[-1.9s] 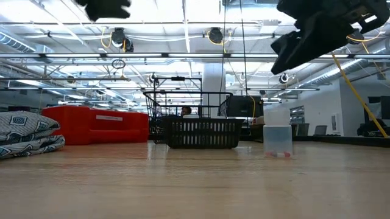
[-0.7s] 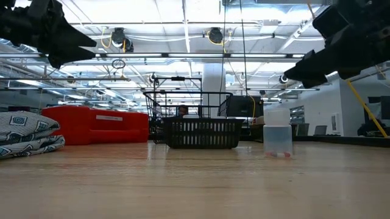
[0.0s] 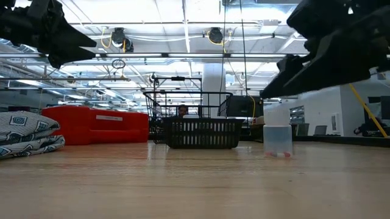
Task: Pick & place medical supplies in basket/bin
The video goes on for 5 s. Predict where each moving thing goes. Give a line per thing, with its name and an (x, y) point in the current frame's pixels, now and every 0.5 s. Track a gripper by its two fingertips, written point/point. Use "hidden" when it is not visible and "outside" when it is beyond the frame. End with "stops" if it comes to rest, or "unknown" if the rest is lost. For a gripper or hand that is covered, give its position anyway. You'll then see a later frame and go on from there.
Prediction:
robot's right gripper: (279, 98)/(261, 102) (280, 112)/(263, 112) (288, 120)/(268, 122) (288, 118)/(268, 120) (279, 120)/(264, 119) (286, 118)/(267, 120) (280, 129)/(262, 128) (275, 130)/(260, 129) stops

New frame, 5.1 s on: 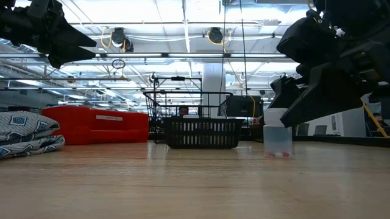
translucent pill bottle with white cap: (277, 133) (277, 133) (277, 133) (277, 133) (271, 128) (237, 101) (221, 98) (216, 111) (223, 123) (223, 128) (221, 131)
robot's right gripper: (275, 130)/(260, 129) (276, 130)/(260, 129) (275, 131)/(260, 129) (272, 130)/(262, 129) (272, 131)/(263, 130) (242, 98)/(238, 102) (206, 85)/(207, 89) (211, 100)/(214, 103) (218, 112)/(220, 114) (217, 116)/(219, 118) (215, 127)/(218, 128)

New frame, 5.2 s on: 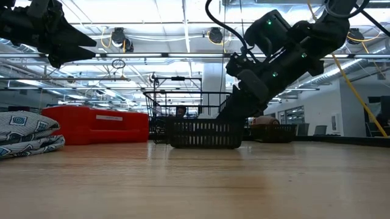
striped patterned hospital gown: (27, 134) (27, 134) (27, 134) (27, 134) (27, 134) (27, 134) (27, 134) (27, 134) (34, 134) (64, 139) (76, 141)
robot's left gripper: (98, 56)/(98, 44) (98, 56)/(98, 44) (98, 56)/(98, 44) (98, 56)/(98, 44) (98, 56)/(98, 44) (101, 42)/(100, 25) (101, 42)/(95, 16) outside outside (25, 155)/(23, 148) (75, 94)/(88, 73)
robot's right gripper: (215, 127)/(218, 128) (214, 125)/(217, 126) (213, 120)/(216, 121) (246, 83)/(245, 87) (285, 53)/(278, 62) (301, 45)/(293, 55) (301, 44)/(293, 54) (301, 46)/(292, 56) (299, 51)/(291, 60) (297, 48)/(289, 57) (296, 53)/(289, 62)

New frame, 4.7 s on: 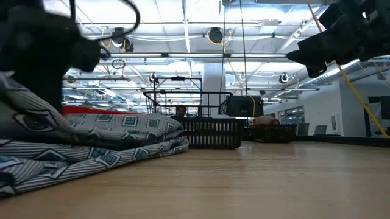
robot's left gripper: (47, 137)/(55, 125) (76, 98)/(90, 77) (114, 91)/(126, 66) (100, 118)/(112, 98) (74, 128)/(92, 115) (78, 128)/(95, 115) (81, 91)/(93, 67) (64, 141)/(63, 150) (78, 159)/(85, 169) (72, 163)/(82, 171) (93, 122)/(114, 120)
robot's right gripper: (297, 51)/(289, 59) (296, 55)/(288, 64) (296, 57)/(288, 65) (295, 56)/(288, 65) (292, 61)/(286, 69) stops

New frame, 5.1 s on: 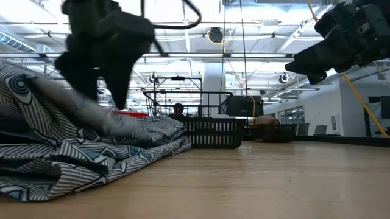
striped patterned hospital gown: (77, 138) (77, 137) (79, 126) (81, 113) (84, 101) (98, 68) (109, 44) (129, 29) (170, 33) (186, 73) (184, 101)
robot's left gripper: (92, 115)/(115, 112) (54, 154)/(89, 159) (50, 169)/(84, 177) (69, 172)/(73, 173) (90, 111)/(93, 110) (99, 69)/(103, 67) (96, 55)/(99, 51) (142, 1)/outside (168, 27)/(170, 24) (182, 70)/(184, 68) (181, 100)/(183, 99)

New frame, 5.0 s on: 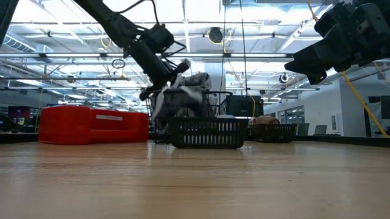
striped patterned hospital gown: (183, 103) (185, 108) (190, 110) (195, 111) (200, 113) stops
black wire basket: (188, 117) (186, 116) (191, 116) (195, 116) (200, 116) stops
robot's left gripper: (181, 102)/(183, 100) (179, 113)/(189, 108) (190, 91)/(195, 87) (192, 71)/(196, 69) (195, 110)/(200, 108) (194, 79)/(198, 76) (145, 21)/(147, 17) (109, 37)/(107, 29) (92, 42)/(88, 35) (92, 51)/(88, 45) (92, 51)/(88, 46)
robot's right gripper: (292, 63)/(286, 71) (292, 63)/(286, 71) (292, 63)/(286, 71) (291, 64)/(286, 72) (289, 64)/(284, 71) (289, 64)/(285, 71) (306, 37)/(295, 48) (324, 13)/(310, 24) (323, 24)/(313, 34) (314, 50)/(307, 57) (312, 73)/(305, 77)

